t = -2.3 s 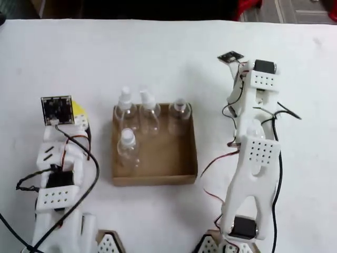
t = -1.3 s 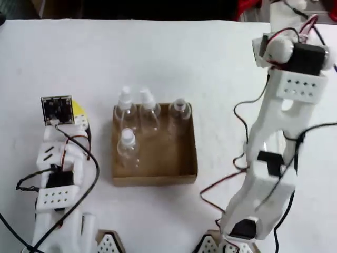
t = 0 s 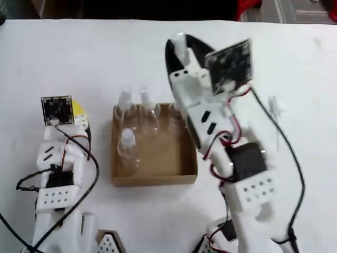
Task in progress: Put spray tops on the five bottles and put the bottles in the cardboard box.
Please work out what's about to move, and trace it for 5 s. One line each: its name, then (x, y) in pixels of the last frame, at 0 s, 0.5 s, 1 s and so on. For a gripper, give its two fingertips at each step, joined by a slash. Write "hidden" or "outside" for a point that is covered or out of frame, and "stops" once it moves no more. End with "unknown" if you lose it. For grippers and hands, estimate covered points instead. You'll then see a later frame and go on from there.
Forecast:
white spray top: (182, 57) (175, 55) (183, 57) (179, 59) (182, 59) (181, 59) (179, 70) (178, 82) (178, 96) (179, 108) (180, 110)
right gripper: (170, 40)/(186, 35) (164, 41)/(180, 35) (172, 42)/(187, 37) (169, 45)/(183, 40) (172, 46)/(187, 40) (171, 45)/(186, 40) (169, 56)/(183, 51) (168, 70)/(181, 65) (169, 74)/(187, 67) (178, 73)/(199, 65) (201, 95)/(212, 90)

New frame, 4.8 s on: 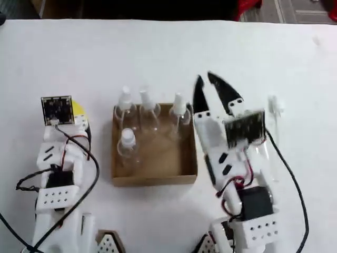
white spray top: (179, 110) (181, 110) (182, 110) (176, 104) (170, 97) (166, 94) (167, 94) (168, 95) (169, 96) stops
clear bottle with spray top: (128, 150) (128, 150) (128, 150) (128, 150) (128, 150) (130, 150) (132, 150) (134, 151) stops
right gripper: (200, 75)/(209, 72) (202, 125)/(217, 117) (178, 128)/(197, 118) (177, 129)/(195, 120) (176, 131)/(193, 123) (176, 132)/(192, 125) (177, 133)/(193, 127) (178, 135)/(193, 129) (178, 137)/(194, 131) (178, 138)/(194, 132) (179, 135)/(195, 128)

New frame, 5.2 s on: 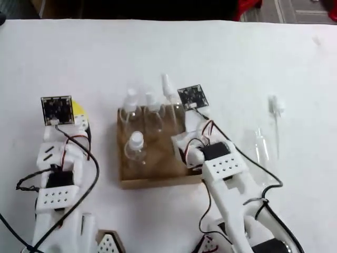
white spray top: (170, 98) (171, 101) (170, 101) (169, 101) hidden hidden hidden (173, 74) (176, 85) (178, 100) (177, 100)
clear plastic bottle: (178, 121) (179, 127) (181, 130) (181, 131) (181, 132) (180, 134) (182, 129) (183, 123) (181, 120) stops
right gripper: (180, 133)/(195, 126) (177, 121)/(196, 114) (172, 108)/(192, 101) (169, 106)/(188, 100) (169, 110)/(186, 105) (170, 110)/(182, 106) (172, 104)/(184, 100) (173, 95)/(185, 91) (172, 94)/(183, 91) (170, 99)/(182, 96) (170, 101)/(183, 98)

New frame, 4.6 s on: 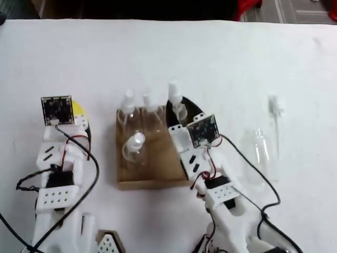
white spray top: (177, 100) (177, 101) (177, 99) (177, 97) (178, 96) (172, 104) (172, 105) (172, 106) (178, 106) stops
right gripper: (169, 100)/(182, 96) (170, 101)/(183, 98) (169, 101)/(182, 97) (170, 98)/(188, 88) (171, 97)/(190, 87) (172, 106)/(190, 94) (175, 109)/(193, 99) (178, 112)/(197, 103) (181, 116)/(200, 108) (243, 114)/(264, 111) (260, 113)/(282, 113)

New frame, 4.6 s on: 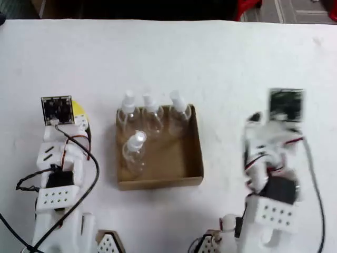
clear plastic bottle: hidden hidden hidden (262, 157) (262, 157) hidden hidden hidden hidden (240, 136) (203, 142)
left gripper: (64, 102)/(71, 101) (67, 103)/(73, 102) (69, 104)/(75, 103) (71, 104)/(77, 103) stops
right gripper: (258, 113)/(280, 111) (260, 113)/(282, 113) (263, 112)/(285, 115) (261, 115)/(284, 120) (249, 126)/(273, 132) (253, 129)/(274, 134) (254, 131)/(269, 134) (260, 120)/(274, 124) (254, 115)/(268, 118) (234, 118)/(247, 116) (200, 115)/(213, 111)

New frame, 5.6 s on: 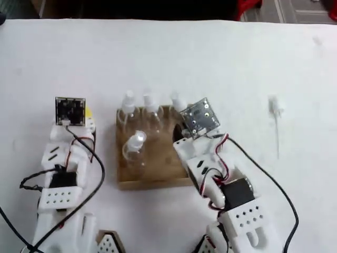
white spray top: (276, 119) (276, 119) (276, 119) hidden hidden hidden hidden hidden hidden hidden (185, 86)
right gripper: (177, 124)/(191, 121) (174, 131)/(188, 127) (174, 129)/(195, 120) (240, 93)/(263, 91) (255, 96)/(275, 97) (267, 101)/(283, 105) (271, 100)/(283, 104) (295, 66)/(306, 70) (269, 58)/(281, 59) (222, 63)/(235, 61) (176, 69)/(189, 64)

